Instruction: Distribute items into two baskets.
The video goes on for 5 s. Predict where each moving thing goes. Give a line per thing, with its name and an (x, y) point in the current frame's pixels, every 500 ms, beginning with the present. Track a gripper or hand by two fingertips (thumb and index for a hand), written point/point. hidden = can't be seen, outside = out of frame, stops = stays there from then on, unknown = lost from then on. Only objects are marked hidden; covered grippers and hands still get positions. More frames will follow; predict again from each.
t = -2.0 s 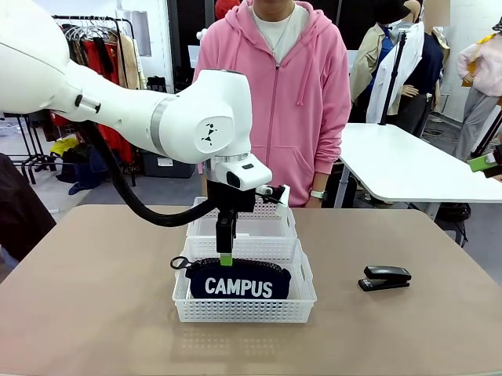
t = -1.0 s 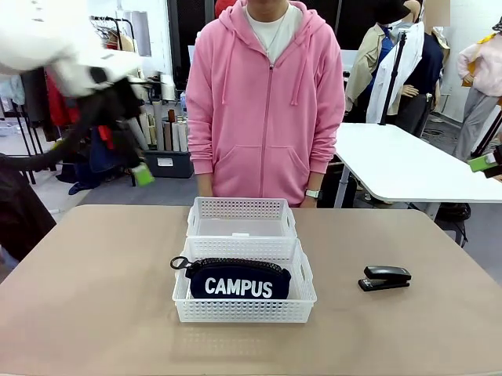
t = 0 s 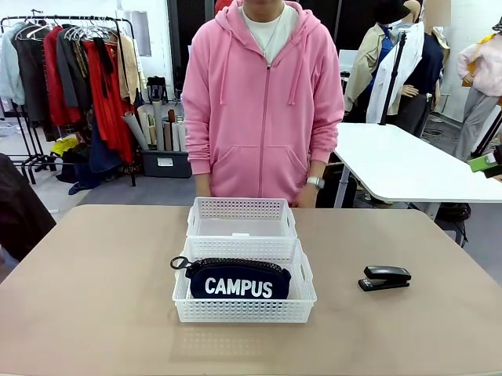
hand on the left: (207, 215)/(203, 223) (203, 212)/(200, 221) (199, 210)/(196, 219) (195, 208)/(193, 216) (193, 208)/(190, 217) (191, 208)/(187, 218) (192, 206)/(189, 216) (202, 207)/(199, 216) (211, 206)/(208, 215) (208, 205)/(205, 215) (202, 206)/(199, 215)
hand on the right: (294, 211)/(296, 222) (308, 210)/(320, 223) (321, 210)/(344, 224) (335, 210)/(368, 226) (334, 210)/(367, 225) (333, 210)/(366, 225) (333, 211)/(366, 227) (335, 211)/(367, 228) (339, 215)/(370, 233) (337, 216)/(368, 234) (333, 217)/(363, 234)
robot's left gripper: outside outside (3, 128)/outside stops
robot's right gripper: (485, 175)/(471, 167) (485, 175)/(471, 167) (485, 175)/(471, 167) (485, 175)/(471, 167) (485, 175)/(471, 167) (476, 178)/(462, 171) (445, 177)/(429, 177) (423, 194)/(416, 206) (416, 213)/(434, 235) (403, 217)/(424, 242) (394, 232)/(415, 257)

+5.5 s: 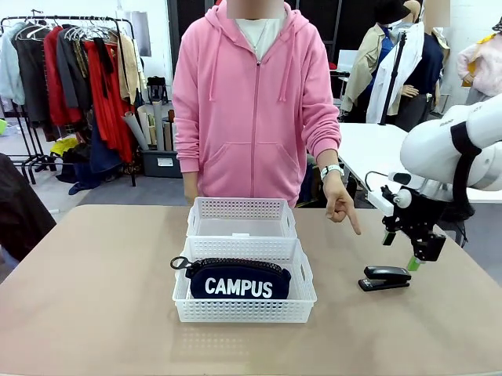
black stapler: (385, 278) (385, 278) (385, 278) (385, 278) (386, 280) (388, 282) (389, 282) (391, 271) (396, 239) (410, 195) (420, 175)
hand on the right: (329, 217)/(359, 234) (327, 219)/(356, 237) (308, 203)/(310, 213) (304, 211)/(305, 221) (303, 216)/(305, 226) (302, 217)/(304, 227) (300, 216)/(302, 226) (298, 215)/(301, 225) (298, 214)/(300, 224) (296, 213)/(298, 223) (293, 213)/(295, 223)
robot's right gripper: (389, 246)/(410, 270) (381, 259)/(404, 282) (377, 268)/(400, 291) (377, 272)/(400, 295) (376, 273)/(397, 294) (379, 280)/(389, 290) (381, 281)/(388, 289) (382, 277)/(389, 285) (386, 239)/(388, 245) (400, 196)/(400, 203) (410, 172)/(410, 180)

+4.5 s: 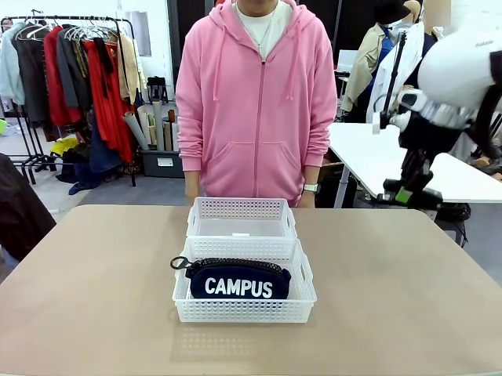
black stapler: (410, 195) (420, 175) (418, 175) (418, 175) (418, 175) (403, 175) (366, 174) (328, 172) (297, 178) (270, 188) (257, 198)
hand on the left: (197, 207)/(195, 216) (196, 207)/(194, 216) (215, 199)/(227, 201) (234, 176)/(232, 188) (244, 165)/(234, 184) (241, 169)/(232, 188) (240, 170)/(231, 188) (239, 171)/(230, 188) (241, 171)/(232, 189) stops
hand on the right: (296, 213)/(298, 223) (293, 213)/(295, 223) (291, 213)/(293, 223) (288, 212)/(291, 222) (284, 210)/(289, 220) (282, 209)/(287, 219) (283, 210)/(288, 221) (284, 212)/(289, 222) (288, 214)/(292, 224) (294, 216)/(296, 227) (294, 218)/(297, 228)
robot's right gripper: (400, 196)/(400, 203) (410, 172)/(410, 180) (409, 173)/(409, 181) (408, 173)/(409, 181) (408, 173)/(409, 181) (405, 175)/(405, 183) (362, 170)/(363, 177) (319, 170)/(321, 176) (283, 178)/(284, 184) (261, 188)/(261, 194) (250, 197)/(250, 203)

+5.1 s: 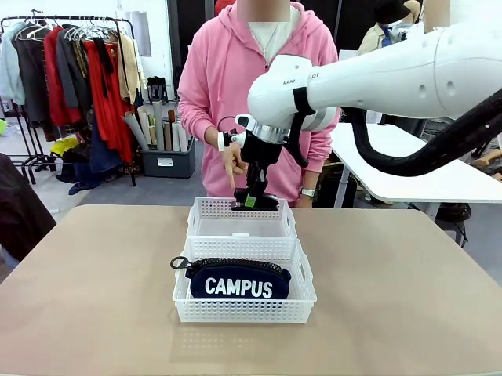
black stapler: (255, 201) (253, 213) (252, 221) (250, 226) (250, 230) (249, 233) stops
hand on the left: (242, 172)/(233, 190) (211, 204)/(219, 206) (199, 204)/(197, 213) (202, 199)/(198, 210) (202, 203)/(199, 213) (202, 206)/(199, 216) stops
robot's right gripper: (249, 199)/(249, 205) (247, 212)/(248, 218) (246, 220)/(247, 226) (245, 225)/(245, 230) (245, 225)/(245, 232) (246, 216)/(247, 230) (250, 202)/(252, 218) (250, 204)/(252, 220) (250, 204)/(252, 220) (250, 204)/(252, 220) (271, 176)/(265, 189)

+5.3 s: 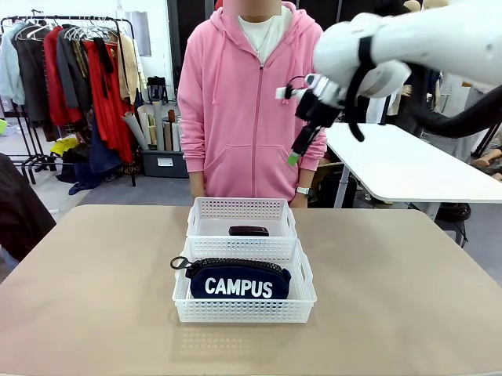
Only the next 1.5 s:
robot's right gripper: (300, 155)/(289, 164) (362, 149)/(352, 151) (423, 156)/(414, 154) (443, 168)/(435, 166)

